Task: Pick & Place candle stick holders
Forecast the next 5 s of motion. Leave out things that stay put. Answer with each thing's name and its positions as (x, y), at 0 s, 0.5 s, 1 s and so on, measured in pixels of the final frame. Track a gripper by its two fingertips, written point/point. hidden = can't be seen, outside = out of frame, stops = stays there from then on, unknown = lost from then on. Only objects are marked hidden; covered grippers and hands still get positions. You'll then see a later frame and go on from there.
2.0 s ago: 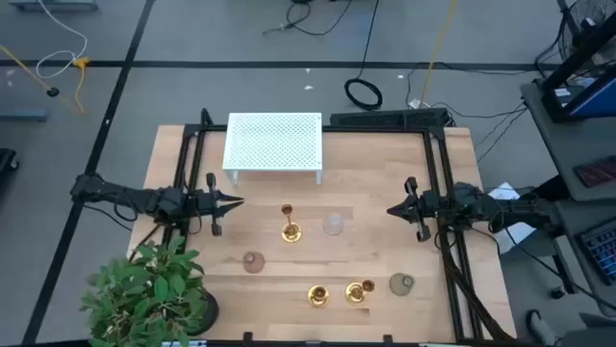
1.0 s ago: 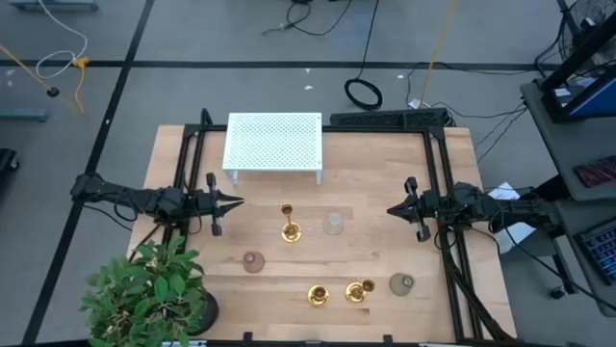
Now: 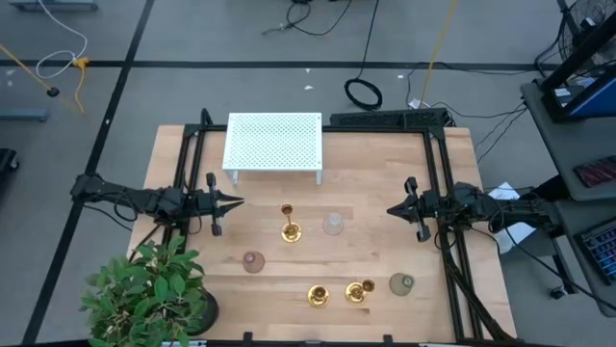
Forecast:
tall gold candlestick holder: (291, 224) (291, 224) (291, 224) (291, 224) (291, 224) (291, 224) (291, 224) (291, 224) (291, 224) (291, 224) (278, 203)
robot's left gripper: (243, 200)/(244, 202) (243, 200)/(244, 202) (243, 200)/(244, 202) (243, 200)/(244, 202) (243, 198)/(243, 201) (241, 194)/(241, 197) (249, 195)/(249, 209) (275, 202)/(275, 216) (293, 214)/(292, 227) (293, 219)/(293, 220) (277, 196)/(277, 197)
robot's right gripper: (386, 213)/(386, 213) (386, 213)/(386, 213) (386, 213)/(386, 213) (387, 212)/(387, 212) (389, 210)/(389, 210) (388, 210)/(388, 210) (387, 211)/(385, 204) (381, 212)/(380, 204) stops

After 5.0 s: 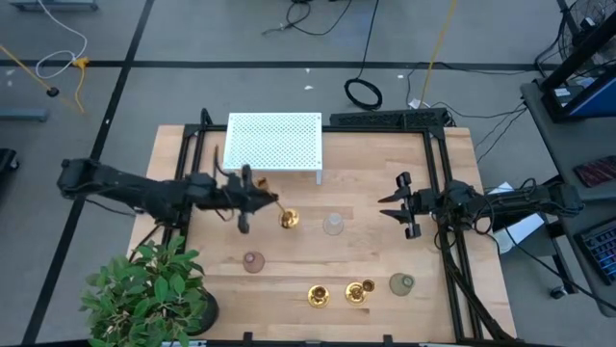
tall gold candlestick holder: (278, 203) (257, 159) (239, 120) (233, 103) stops
robot's left gripper: (277, 196)/(277, 197) (256, 149)/(257, 150) (236, 110)/(237, 111) (231, 95)/(232, 96) (226, 93)/(226, 93) (230, 95)/(231, 95) (227, 94)/(229, 95) (225, 93)/(231, 96) (213, 93)/(222, 98) (220, 112)/(226, 121) (238, 151)/(237, 164)

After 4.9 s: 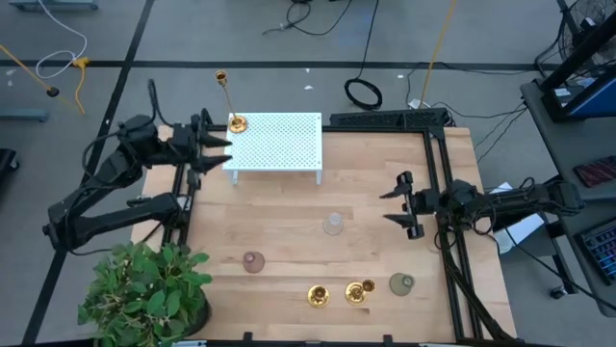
medium gold candlestick holder: (360, 291) (360, 291) (360, 291) (358, 289) (352, 283) (346, 277) (329, 240) (305, 172) (292, 132) (286, 115) (283, 103)
robot's left gripper: (234, 145)/(234, 157) (252, 170)/(250, 183) (257, 171)/(255, 184) (257, 174)/(255, 187) stops
robot's right gripper: (382, 218)/(379, 201) (386, 253)/(375, 239) (375, 275)/(362, 263) (371, 297)/(356, 286) (363, 295)/(359, 292) (356, 285)/(356, 284) (327, 240)/(326, 239) (306, 158)/(306, 158) (279, 111)/(279, 110) (277, 91)/(278, 91) (279, 94)/(279, 93)

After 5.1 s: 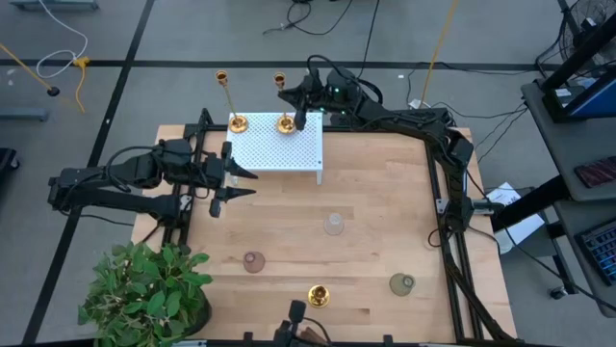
medium gold candlestick holder: (283, 103) (284, 107) (283, 108) (283, 108) (283, 108) (283, 108) (283, 108) (282, 108) (278, 107) (273, 105) (269, 105)
robot's left gripper: (257, 177)/(255, 190) (257, 177)/(255, 191) (257, 177)/(255, 190) (257, 178)/(255, 190) (273, 164)/(275, 175) (282, 128)/(290, 137) (277, 115)/(286, 121) (277, 108)/(284, 112) (277, 108)/(278, 109) (272, 109)/(272, 109) (269, 108)/(269, 108)
robot's right gripper: (279, 94)/(279, 93) (280, 97)/(280, 96) (279, 100)/(282, 93) (292, 111)/(296, 98) (320, 173)/(319, 160) (349, 226)/(345, 212) (356, 240)/(350, 226) stops

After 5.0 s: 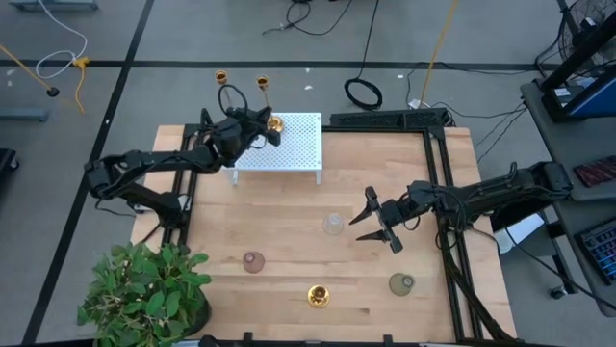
short gold candlestick holder: (319, 296) (319, 296) (319, 296) (319, 296) (319, 296) (319, 296) (318, 292) (312, 254) (305, 158) (302, 124) (302, 113)
robot's left gripper: (269, 108)/(269, 108) (267, 109)/(268, 110) (265, 110)/(269, 112) (264, 119)/(273, 124) (267, 134)/(277, 139) (258, 151)/(267, 159) (249, 163)/(257, 173) (244, 178)/(250, 191) stops
robot's right gripper: (356, 238)/(350, 224) (353, 240)/(347, 226) (347, 265)/(338, 253) (336, 276)/(327, 265) (328, 288)/(318, 278) (322, 304)/(310, 295) (315, 297)/(312, 294) (305, 262)/(303, 260) (304, 142)/(304, 141) (296, 102)/(296, 101) (297, 104)/(297, 103)

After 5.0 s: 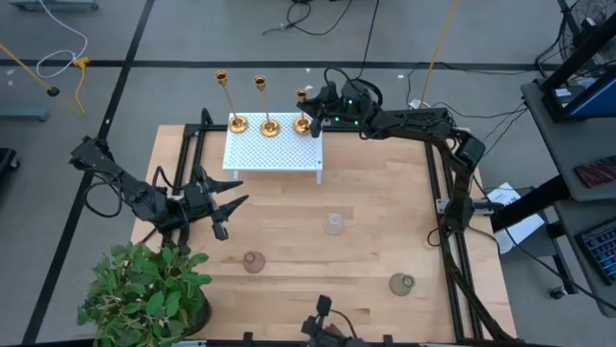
pink glass candle holder: (253, 262) (253, 262) (253, 262) (253, 262) (253, 262) (253, 262) (253, 262) (253, 262) (253, 262) (255, 260) (250, 220)
robot's left gripper: (243, 182)/(248, 195) (244, 183)/(249, 196) (251, 208)/(252, 221) (256, 228)/(256, 243) (244, 228)/(241, 249) (247, 244)/(243, 261) (248, 247)/(244, 264) (254, 251)/(249, 269) (259, 252)/(256, 267) (261, 254)/(259, 262) (265, 217)/(266, 226)
robot's right gripper: (297, 104)/(297, 103) (296, 109)/(297, 105) (295, 115)/(299, 105) (296, 122)/(302, 109) (305, 123)/(311, 109) (318, 130)/(324, 117) (327, 138)/(333, 125) (324, 162)/(327, 147) stops

